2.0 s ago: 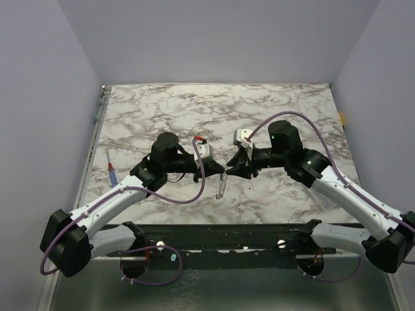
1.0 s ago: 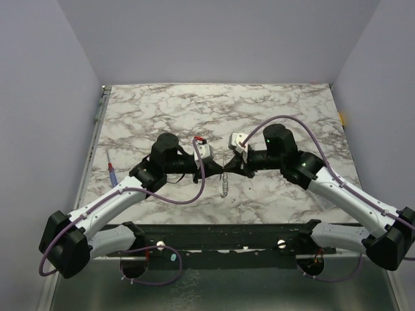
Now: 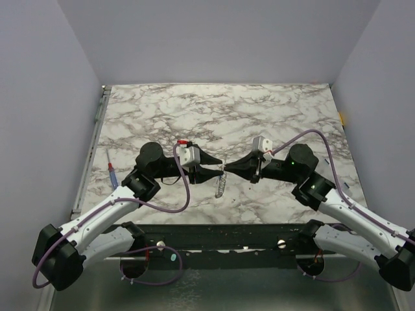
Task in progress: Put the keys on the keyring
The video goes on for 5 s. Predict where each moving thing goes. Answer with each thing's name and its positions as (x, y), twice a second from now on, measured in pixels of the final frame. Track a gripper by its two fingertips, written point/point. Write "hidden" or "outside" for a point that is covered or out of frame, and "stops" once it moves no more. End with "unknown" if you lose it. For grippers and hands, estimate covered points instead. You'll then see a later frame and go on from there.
robot's left gripper: (223, 163)/(224, 172) (217, 154)/(220, 172) (219, 157)/(221, 165) (221, 159)/(222, 165) (223, 165)/(223, 165) (222, 163)/(222, 163) (219, 161)/(219, 161) (220, 165)/(220, 165) (220, 168)/(220, 168) stops
robot's right gripper: (225, 166)/(225, 166) (226, 163)/(226, 163) (225, 164)/(225, 164) (224, 165)/(224, 165) (223, 164)/(223, 164) (222, 167)/(223, 160) (223, 165)/(226, 154) (221, 169)/(222, 162) (220, 171)/(221, 165) (218, 174)/(219, 165) (218, 175)/(219, 165)

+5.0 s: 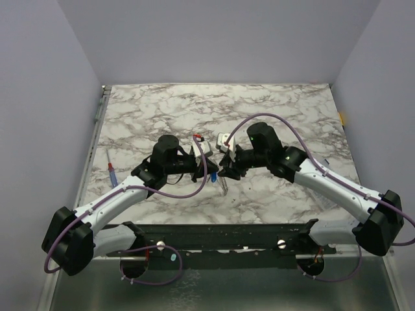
metal keyring holder with wire rings: (222, 178) (223, 178) (222, 179) (222, 179) (221, 182) (221, 182) (223, 181) (222, 178) (225, 175) (225, 173) (224, 169)
key with blue tag: (213, 177) (215, 177) (215, 178) (215, 179) (214, 182) (215, 181) (216, 174) (218, 166) (219, 164) (219, 162) (218, 161)
robot's left gripper: (219, 169)/(219, 169) (220, 169)/(220, 169) (222, 171)/(222, 171) (221, 172)/(221, 172) (221, 173)/(221, 173) (220, 173)/(220, 173) (221, 165)/(222, 172) (222, 167)/(222, 167) (223, 165)/(223, 166) (224, 162)/(224, 164) (217, 157)/(220, 171)
robot's right gripper: (218, 175)/(219, 165) (222, 173)/(225, 158) (221, 170)/(222, 163) (220, 172)/(221, 167) (220, 173)/(220, 172) (220, 172)/(220, 172) (224, 169)/(224, 169) (226, 163)/(226, 163) (228, 160)/(228, 160) (227, 153)/(227, 153) (226, 153)/(226, 153)

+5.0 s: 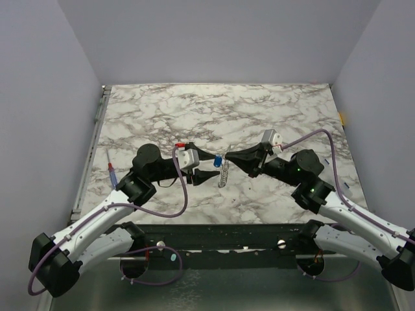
metal keyring holder with wire rings: (224, 168) (222, 178) (221, 182) (219, 179) (217, 177) (218, 176) (217, 178) (220, 179) stops
key with blue tag: (218, 161) (216, 169) (215, 176) (213, 174) (210, 172) (209, 172) (209, 173) (209, 174) (209, 174) (217, 170) (217, 169)
robot's left gripper: (217, 157)/(220, 171) (216, 159)/(217, 170) (220, 169)/(220, 171) (221, 168)/(221, 168) (217, 166)/(217, 166) (217, 166)/(217, 166) (217, 167)/(217, 167) (217, 168)/(217, 168) (217, 169)/(217, 169) (216, 161)/(218, 170) (217, 161)/(218, 169)
robot's right gripper: (226, 153)/(226, 153) (223, 163)/(223, 163) (222, 165)/(222, 165) (221, 166)/(222, 163) (221, 168)/(224, 154) (220, 172)/(222, 162) (218, 170)/(219, 165) (216, 170)/(217, 166) (217, 169)/(217, 169) (221, 168)/(221, 168) (222, 163)/(222, 163)

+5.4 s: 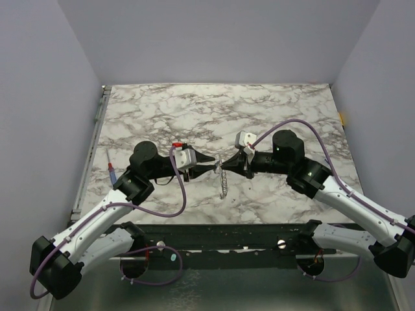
metal keyring holder with wire rings: (222, 178) (222, 177) (222, 176) (221, 177) (221, 177) (222, 179) (223, 177) (224, 169) (223, 168) (222, 168) (222, 159)
key with blue tag: (217, 168) (217, 168) (217, 168) (216, 167) (214, 166) (213, 172) (213, 172) (215, 163) (214, 161) (214, 158) (216, 154)
robot's left gripper: (216, 160)/(217, 166) (217, 163)/(217, 164) (218, 164)/(218, 164) (216, 159)/(218, 170) (217, 161)/(219, 170) (219, 166)/(220, 174) (219, 166)/(219, 167) (219, 162)/(220, 168) (214, 158)/(214, 158) (218, 159)/(218, 159) (217, 154)/(219, 160)
robot's right gripper: (222, 165)/(222, 165) (221, 165)/(221, 165) (222, 160)/(222, 160) (222, 158)/(222, 158) (220, 165)/(220, 165) (219, 169)/(219, 169) (221, 165)/(221, 165) (219, 154)/(219, 154) (218, 155)/(218, 155) (217, 148)/(217, 148) (222, 139)/(222, 138)

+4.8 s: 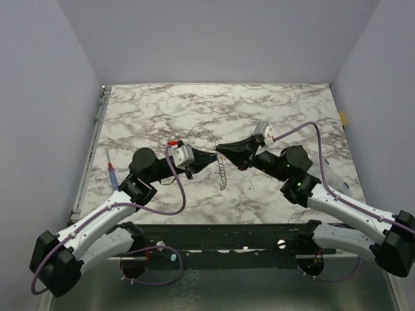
metal keyring holder with wire rings: (221, 167) (222, 156) (221, 161) (222, 165) (222, 165) (220, 169) (218, 156) (224, 152) (221, 157) (219, 158) (218, 158)
key with blue tag: (214, 157) (216, 154) (216, 157) (217, 160) (215, 157) (213, 154) hidden (226, 133) hidden hidden (197, 168)
robot's left gripper: (218, 156)/(218, 158) (209, 147)/(213, 154) (206, 145)/(214, 161) (214, 156)/(218, 170) (216, 154)/(219, 162) (215, 155)/(215, 155) (215, 147)/(215, 147) (232, 125)/(232, 125) (208, 166)/(208, 166) (194, 163)/(200, 169) (170, 144)/(190, 155)
robot's right gripper: (218, 144)/(218, 144) (224, 136)/(224, 136) (219, 149)/(219, 149) (220, 150)/(220, 150) (220, 151)/(220, 151) (220, 153)/(224, 147) (234, 147)/(248, 139) (251, 143)/(269, 138) (247, 147)/(264, 143) (246, 148)/(264, 143) (244, 120)/(265, 122)

